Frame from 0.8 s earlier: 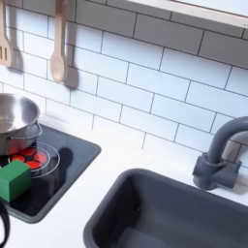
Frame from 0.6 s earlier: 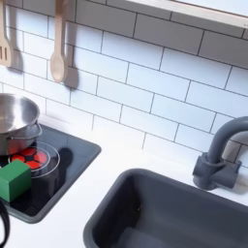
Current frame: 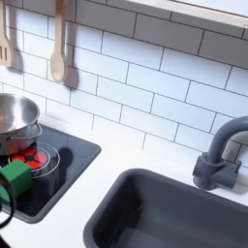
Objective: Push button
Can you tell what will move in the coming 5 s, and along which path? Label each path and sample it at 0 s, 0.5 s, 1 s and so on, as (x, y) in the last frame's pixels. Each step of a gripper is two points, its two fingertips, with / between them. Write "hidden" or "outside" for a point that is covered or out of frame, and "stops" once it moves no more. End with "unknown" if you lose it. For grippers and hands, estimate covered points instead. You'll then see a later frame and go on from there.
black robot gripper: outside outside (9, 205)/(3, 206) (4, 183)/(1, 184) outside outside outside outside (3, 37)/(0, 37) (3, 18)/(0, 19) (2, 4)/(0, 5)

